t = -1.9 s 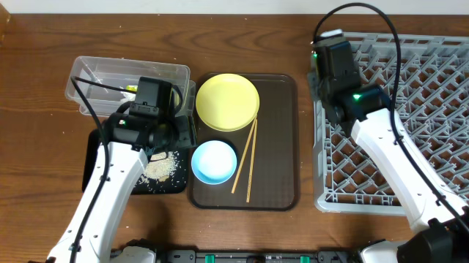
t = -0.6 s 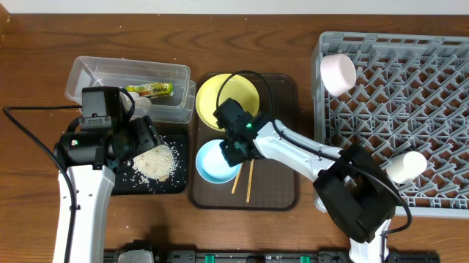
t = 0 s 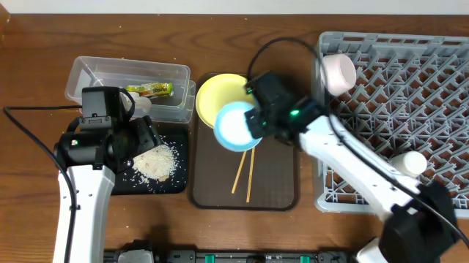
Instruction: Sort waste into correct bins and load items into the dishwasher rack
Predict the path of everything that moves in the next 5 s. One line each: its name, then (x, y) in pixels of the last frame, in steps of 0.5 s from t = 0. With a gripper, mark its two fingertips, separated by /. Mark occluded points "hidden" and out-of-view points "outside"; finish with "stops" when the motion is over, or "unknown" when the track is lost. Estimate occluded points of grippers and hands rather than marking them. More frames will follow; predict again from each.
light blue bowl: (239, 126) (323, 83) (379, 58) (393, 58) (407, 58) hidden hidden hidden (374, 81) stops
yellow plate: (227, 102) (227, 102) (227, 102) (227, 102) (227, 102) (227, 102) (227, 102) (227, 102) (227, 103) (240, 88) (284, 76)
robot's right gripper: (258, 118)/(258, 118) (345, 76)/(345, 76) (444, 44)/(444, 44) (448, 52)/(448, 52) (422, 54)/(422, 54) (389, 70)/(396, 68) (339, 56)/(358, 53) (258, 84)/(275, 81) (253, 102)/(260, 101) (263, 92)/(263, 92) (351, 52)/(351, 52)

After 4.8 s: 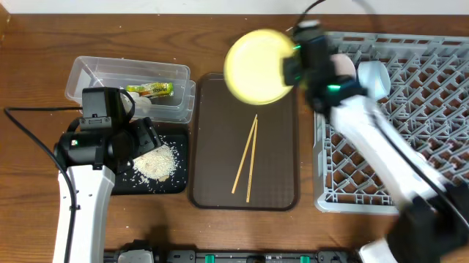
yellow plate: (260, 66) (319, 90) (377, 113) (364, 119) stops
wooden chopstick: (252, 161) (252, 161) (252, 161) (252, 161) (252, 161) (252, 161) (252, 161) (256, 161) (262, 159) (319, 121) (335, 123)
wooden chopstick: (245, 153) (245, 153) (245, 153) (245, 153) (245, 153) (245, 153) (245, 153) (245, 153) (225, 154) (213, 156) (213, 156)
robot's right gripper: (303, 54)/(303, 54) (405, 75)/(405, 75) (417, 88)/(417, 88) (377, 94)/(388, 91) (359, 71)/(386, 69) (276, 112)/(294, 109) (248, 152)/(263, 151) (255, 158)/(262, 158) (262, 154)/(262, 154) (321, 123)/(321, 123) (334, 128)/(339, 128)

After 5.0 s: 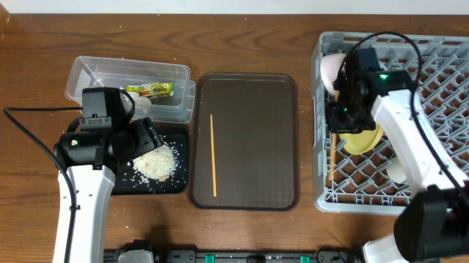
wooden chopstick: (335, 123) (334, 134) (333, 145) stops
wooden chopstick: (213, 156) (213, 156) (213, 156) (216, 155) (230, 152) (255, 129) (282, 124) (307, 135) (333, 146) stops
robot's left gripper: (127, 148)/(154, 135) (127, 148)/(154, 135) (127, 148)/(154, 135) (127, 148)/(154, 135) (127, 148)/(154, 136) (127, 148)/(154, 136) (127, 148)/(155, 136) (127, 148)/(154, 136) (130, 143)/(157, 131) (154, 147)/(183, 142) (146, 158)/(175, 154)
robot's right gripper: (334, 128)/(339, 128) (324, 118)/(335, 117) (234, 123)/(253, 116) (212, 161)/(228, 154) (231, 160)/(236, 158) (252, 146)/(252, 146) (325, 124)/(325, 124) (334, 140)/(340, 141) (325, 126)/(347, 127) (372, 116)/(405, 126) (363, 143)/(403, 154)

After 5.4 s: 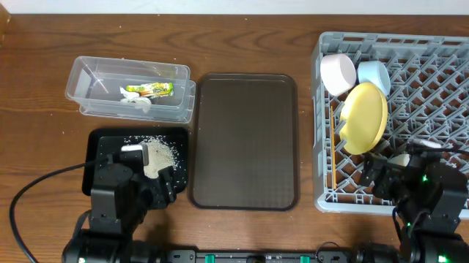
robot's left gripper: (142, 172)/(172, 169) (142, 171)/(172, 169) (142, 171)/(172, 169) (142, 171)/(172, 169) (142, 171)/(172, 169) (142, 171)/(172, 169) (142, 171)/(172, 169) (132, 166)/(161, 162) (134, 151)/(163, 148) stops
robot's right gripper: (367, 154)/(409, 165) (365, 160)/(406, 171) (370, 150)/(414, 158) (363, 144)/(408, 146) (346, 150)/(388, 147) stops

